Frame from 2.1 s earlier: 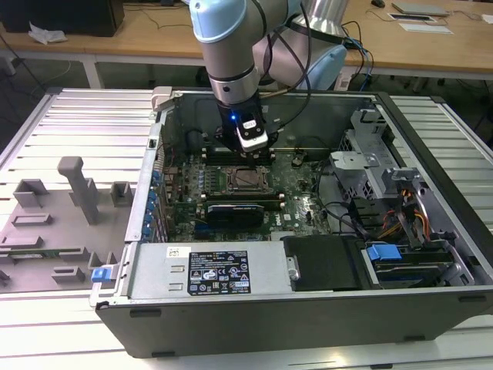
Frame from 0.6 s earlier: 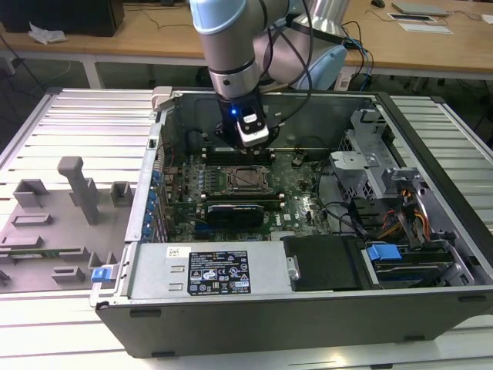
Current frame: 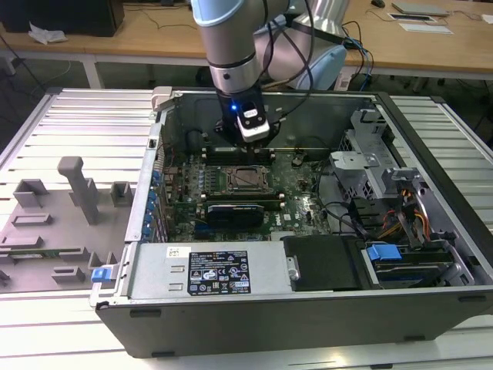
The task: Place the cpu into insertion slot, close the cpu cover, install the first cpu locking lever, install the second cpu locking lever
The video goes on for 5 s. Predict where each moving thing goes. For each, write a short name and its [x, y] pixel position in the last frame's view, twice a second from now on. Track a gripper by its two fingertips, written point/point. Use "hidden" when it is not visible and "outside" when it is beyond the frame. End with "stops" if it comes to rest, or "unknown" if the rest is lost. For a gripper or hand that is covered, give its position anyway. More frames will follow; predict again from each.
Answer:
gripper: [254, 160]/[254, 160] [254, 155]/[254, 155] [253, 153]/[253, 153] [245, 154]/[245, 154] [245, 156]/[245, 156] [246, 160]/[245, 160] [245, 161]/[245, 161] [244, 161]/[244, 161] [245, 161]/[244, 161] [248, 163]/[247, 163] [248, 170]/[247, 170]

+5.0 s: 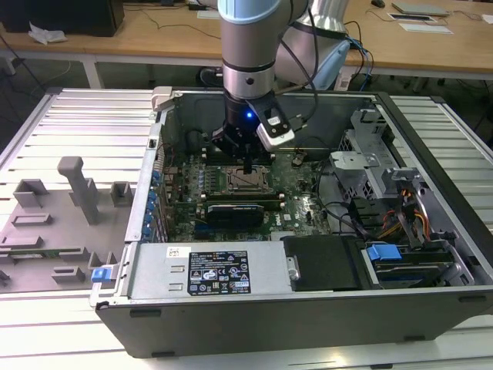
gripper: [248, 170]/[247, 170] [248, 173]/[247, 173] [248, 171]/[248, 171] [248, 171]/[248, 171] [248, 171]/[248, 171] [248, 171]/[248, 171] [248, 170]/[248, 170] [248, 167]/[248, 167] [249, 167]/[248, 167] [249, 177]/[249, 177] [249, 180]/[249, 180]

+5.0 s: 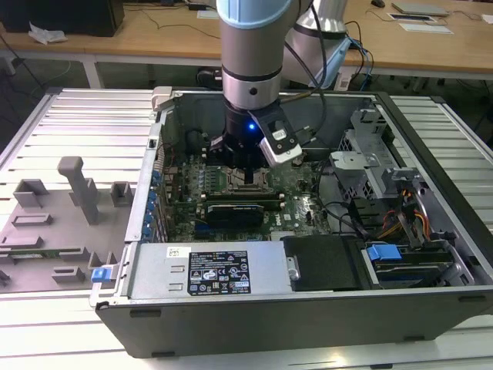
gripper: [249, 180]/[249, 180] [248, 181]/[248, 181] [245, 184]/[244, 184] [242, 187]/[242, 187] [241, 187]/[240, 187] [234, 188]/[233, 188] [231, 186]/[231, 186] [230, 190]/[229, 190] stops

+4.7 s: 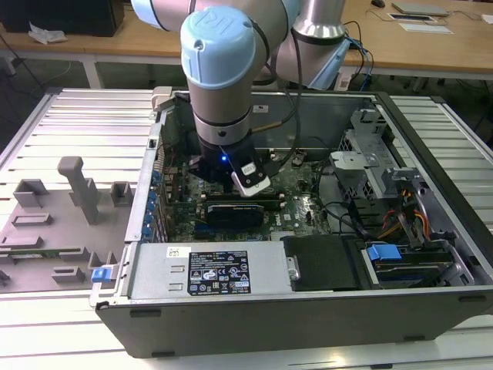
gripper: [229, 189]/[228, 189] [228, 190]/[227, 190] [227, 190]/[227, 190] [227, 189]/[226, 189] [226, 189]/[225, 189] [226, 189]/[225, 189] [226, 187]/[225, 187] [226, 183]/[226, 183] [230, 184]/[229, 184] [239, 185]/[239, 185] [246, 185]/[246, 185]

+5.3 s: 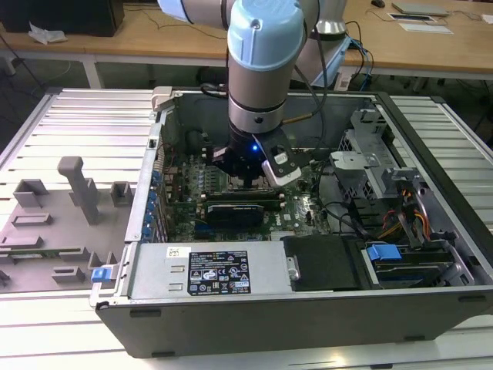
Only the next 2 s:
gripper: [248, 185]/[248, 185] [249, 179]/[248, 179] [248, 174]/[248, 174] [249, 170]/[248, 170] [249, 170]/[248, 170]

